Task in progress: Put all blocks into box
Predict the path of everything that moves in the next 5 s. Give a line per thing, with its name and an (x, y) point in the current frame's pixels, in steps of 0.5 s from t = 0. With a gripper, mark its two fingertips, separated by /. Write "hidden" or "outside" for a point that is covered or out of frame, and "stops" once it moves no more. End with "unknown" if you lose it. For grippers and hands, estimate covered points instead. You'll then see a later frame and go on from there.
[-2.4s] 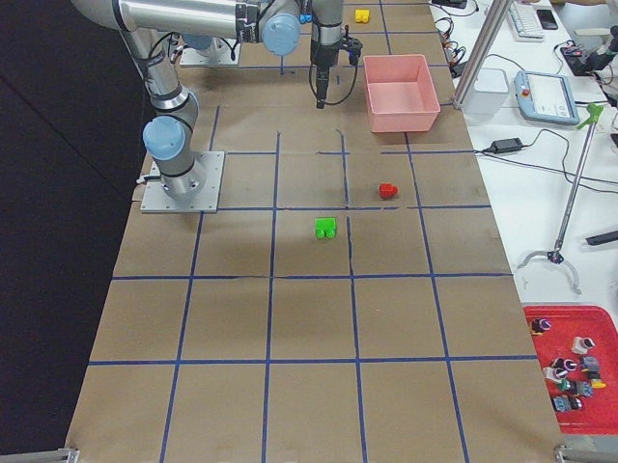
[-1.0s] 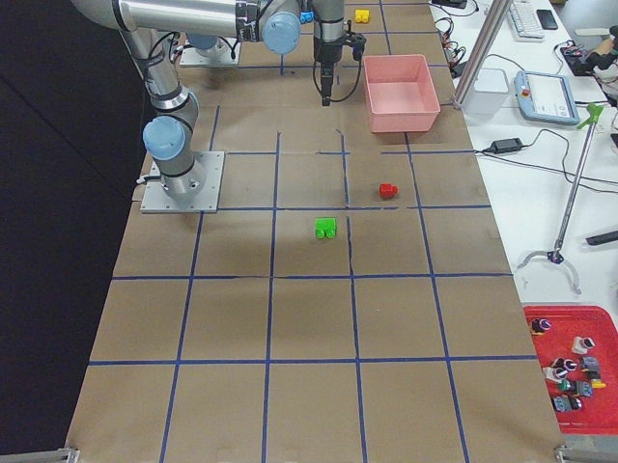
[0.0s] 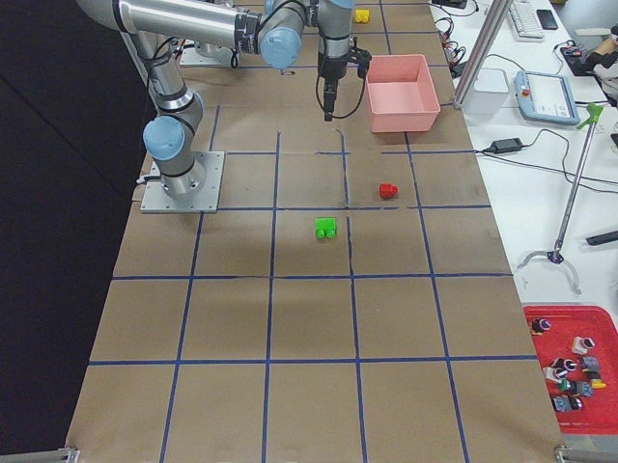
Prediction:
green block: (325, 228) (325, 228) (325, 228) (325, 228) (325, 228) (325, 228) (326, 228) (327, 227) (342, 187) (362, 141) (374, 123)
robot's left gripper: outside outside outside (308, 4)/(317, 12) (308, 14)/(316, 22) (309, 17)/(316, 25) (309, 19)/(315, 25) (310, 16)/(315, 22) outside outside outside
robot's right gripper: (330, 104)/(328, 122) (328, 139)/(328, 159) (321, 182)/(319, 206) (316, 191)/(312, 216) (323, 209)/(321, 232) (327, 217)/(325, 240) (326, 220)/(324, 242) (326, 223)/(325, 239) (339, 191)/(339, 208) (372, 104)/(378, 118) (402, 59)/(412, 70)

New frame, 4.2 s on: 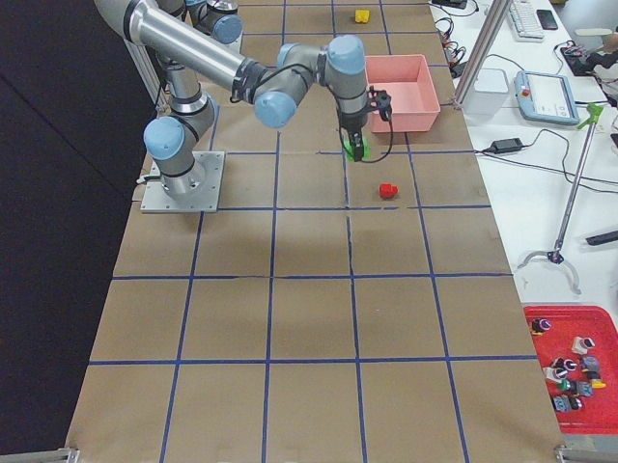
green block: (355, 150) (368, 132) (381, 115) (393, 97) hidden hidden hidden hidden (391, 100) hidden hidden
red block: (388, 191) (388, 191) (388, 191) (388, 191) (388, 191) (388, 191) (388, 191) (388, 191) (389, 189) (394, 180) (398, 170)
robot's left gripper: outside outside outside (397, 3)/(400, 10) (398, 32)/(401, 40) (407, 59)/(411, 67) (406, 39)/(412, 52) outside/(394, 3) outside outside (370, 2)/(372, 10)
robot's right gripper: (354, 148)/(357, 164) (391, 72)/(400, 84) (403, 56)/(414, 67) (401, 53)/(416, 69) (389, 84)/(399, 104) (382, 143)/(387, 164) (375, 168)/(376, 188) (382, 174)/(383, 194) (384, 179)/(385, 198) (384, 183)/(385, 198) (388, 182)/(389, 189)

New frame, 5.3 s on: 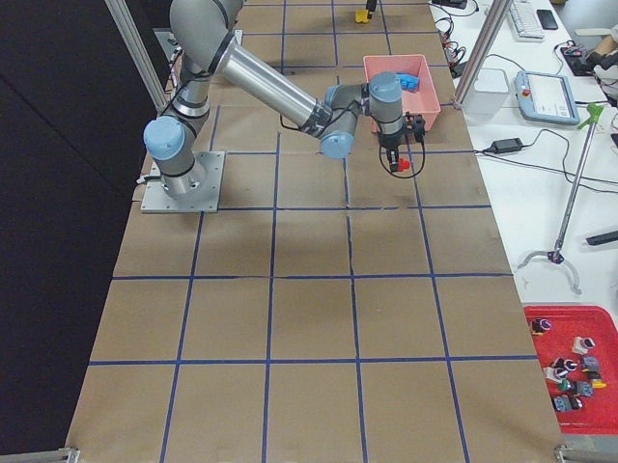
red block: (401, 165) (399, 107) (397, 81) (394, 73) (390, 88) (384, 79) stops
yellow block: (362, 15) hidden hidden hidden hidden hidden (401, 45) (400, 53) (397, 68) (395, 82) (394, 90)
robot's left gripper: (368, 14)/(369, 22) (363, 18)/(363, 26) (361, 18)/(361, 25) (364, 15)/(364, 21) outside outside (395, 27)/(397, 34) (400, 63)/(402, 72) (401, 55)/(403, 68) (388, 25)/(389, 40) outside/(368, 5)
robot's right gripper: (394, 166)/(395, 173) (394, 103)/(396, 110) (391, 76)/(392, 83) (388, 74)/(389, 81) (393, 63)/(395, 78) (387, 59)/(390, 76) (358, 65)/(364, 82) (331, 52)/(336, 69) (324, 55)/(328, 73) stops

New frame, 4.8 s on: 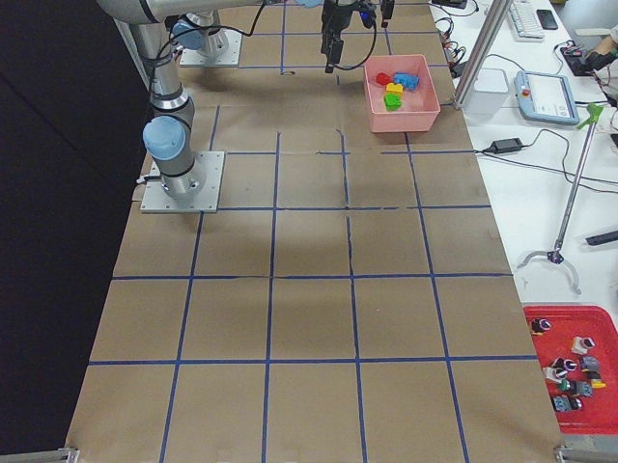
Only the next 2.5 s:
robot's left gripper: (381, 10)/(381, 24) outside outside stops

